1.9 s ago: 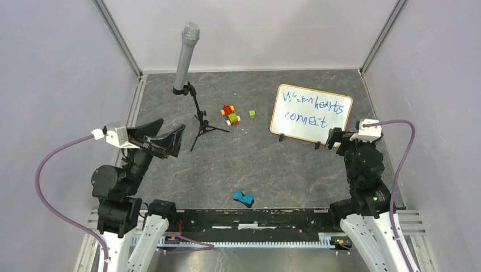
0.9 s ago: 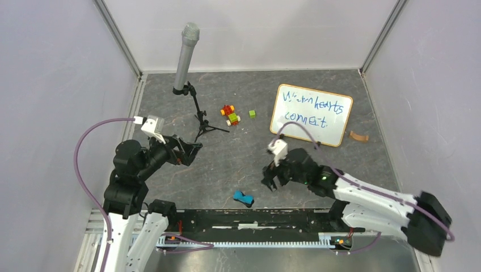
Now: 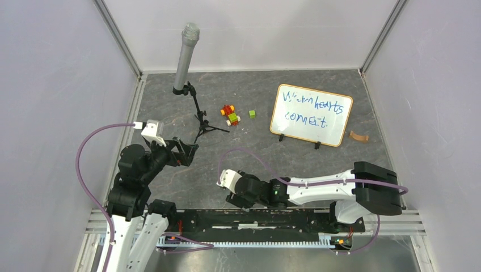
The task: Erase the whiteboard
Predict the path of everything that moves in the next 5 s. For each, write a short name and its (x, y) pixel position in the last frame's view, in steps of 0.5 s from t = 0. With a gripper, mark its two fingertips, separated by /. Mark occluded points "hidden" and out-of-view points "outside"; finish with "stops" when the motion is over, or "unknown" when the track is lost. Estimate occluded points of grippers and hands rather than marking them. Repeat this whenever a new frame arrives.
robot's left gripper: (177, 141)/(196, 144) (177, 141)/(196, 144) (177, 141)/(197, 144) (180, 142)/(199, 146) (181, 143)/(200, 147) (202, 143)/(217, 149) (255, 137)/(270, 144) (270, 107)/(280, 111) (270, 111)/(276, 112) (278, 117)/(282, 118) (279, 118)/(281, 119)
robot's right gripper: (237, 200)/(244, 186) (237, 201)/(242, 189) (240, 200)/(243, 192) (253, 166)/(256, 164) (282, 124)/(285, 124) (292, 107)/(295, 107) (297, 106)/(300, 106) (303, 104)/(306, 104) (302, 109)/(305, 109) (297, 111)/(300, 111) (285, 112)/(288, 111)

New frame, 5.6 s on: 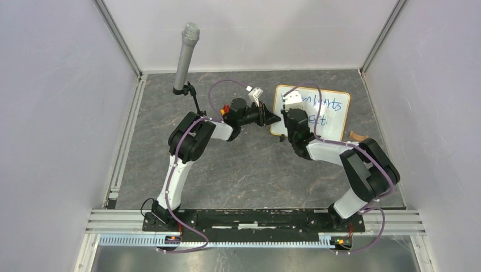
robot's right gripper: (291, 110)/(294, 110) (298, 110)/(300, 110) (284, 110)/(287, 110) (302, 113)/(305, 113) (285, 112)/(288, 111) (294, 112)/(297, 112) (294, 111)/(296, 111) (285, 111)/(287, 111) (311, 114)/(314, 114) (284, 116)/(286, 115) (301, 109)/(304, 108)

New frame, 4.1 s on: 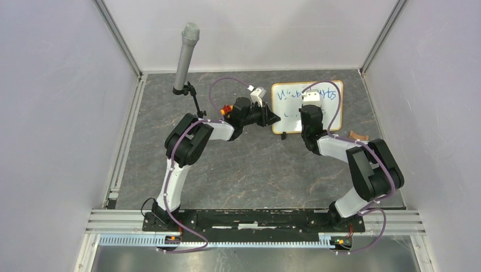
robot's right gripper: (309, 114)/(312, 114) (284, 115)/(287, 115) (299, 109)/(301, 109) (292, 112)/(294, 111) (303, 111)/(306, 111) (304, 109)/(306, 109) (319, 108)/(322, 109) (304, 103)/(306, 103) (328, 110)/(330, 111) (311, 105)/(313, 105) (327, 102)/(329, 103)

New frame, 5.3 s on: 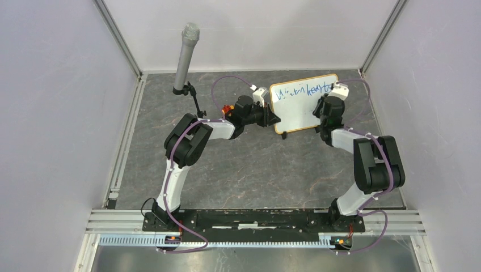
blue eraser: hidden (310, 107) hidden (306, 95) (291, 91) (289, 96) hidden hidden hidden (307, 101) (298, 101)
robot's left gripper: (278, 119)/(280, 120) (277, 119)/(279, 120) (277, 119)/(279, 120) (268, 112)/(279, 116) (263, 92)/(274, 94) (269, 104)/(276, 105) (274, 108)/(279, 109) (274, 109)/(277, 109) (276, 111)/(280, 111) (279, 110)/(284, 110) (277, 112)/(278, 112)
robot's right gripper: (319, 105)/(321, 105) (304, 107)/(307, 108) (317, 113)/(319, 113) (305, 89)/(307, 90) (287, 89)/(289, 89) (296, 103)/(298, 103) (313, 116)/(315, 116) (302, 114)/(305, 114) (305, 112)/(307, 112) (305, 101)/(308, 101) (296, 101)/(299, 101)

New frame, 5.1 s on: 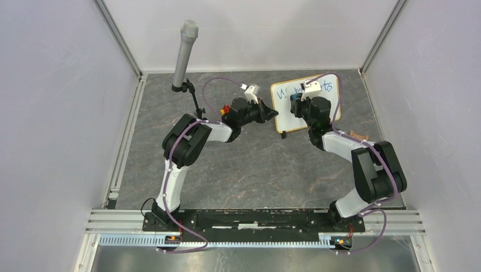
blue eraser: (296, 101) (284, 102) hidden hidden hidden hidden hidden hidden hidden hidden hidden
robot's right gripper: (294, 101)/(296, 101) (283, 102)/(285, 101) (279, 97)/(281, 96) (279, 94)/(281, 93) (293, 90)/(295, 90) (269, 94)/(271, 93) (295, 85)/(297, 85) (279, 94)/(281, 93) (282, 95)/(284, 95) (288, 99)/(290, 98) (274, 98)/(276, 97)

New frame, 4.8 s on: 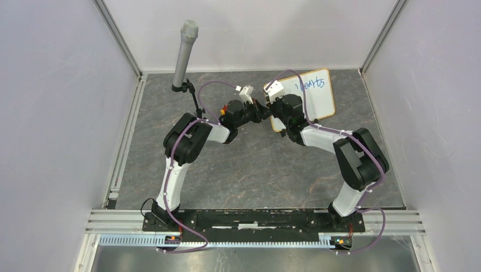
yellow-framed whiteboard: (300, 101) (300, 101) (300, 101) (298, 98) (297, 98) (296, 97) (292, 95) (291, 95) (291, 95) (289, 94) (286, 95)
blue eraser: hidden hidden hidden hidden hidden hidden hidden hidden (298, 87) (293, 85) (307, 83)
robot's right gripper: (271, 101)/(273, 100) (295, 90)/(297, 90) (309, 87)/(311, 86) (288, 85)/(290, 84) (316, 81)/(318, 81) (312, 79)/(314, 78) (289, 80)/(291, 79) (306, 85)/(308, 84) (297, 88)/(298, 87) (291, 84)/(293, 83) (307, 84)/(309, 84)

